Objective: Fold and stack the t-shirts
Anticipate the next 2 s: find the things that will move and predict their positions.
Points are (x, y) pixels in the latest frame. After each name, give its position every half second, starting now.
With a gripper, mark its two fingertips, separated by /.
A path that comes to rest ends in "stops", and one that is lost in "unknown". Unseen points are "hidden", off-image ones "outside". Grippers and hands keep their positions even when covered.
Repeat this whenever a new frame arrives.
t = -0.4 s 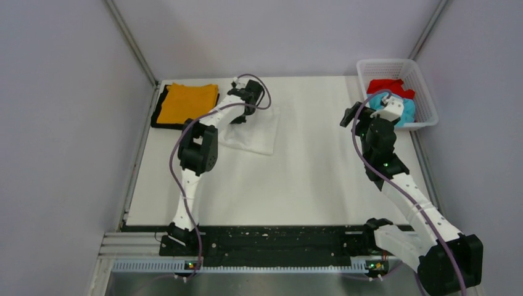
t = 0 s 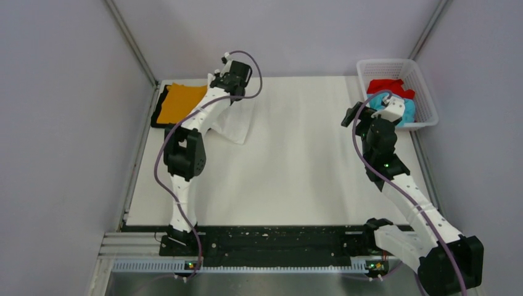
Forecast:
folded white t-shirt: (230, 114) (211, 99) (204, 93) (192, 100) (189, 102)
robot's left gripper: (210, 97)/(210, 97) (202, 82)/(202, 82) (196, 70)/(196, 70) (172, 82)/(173, 83) (153, 106)/(166, 104)

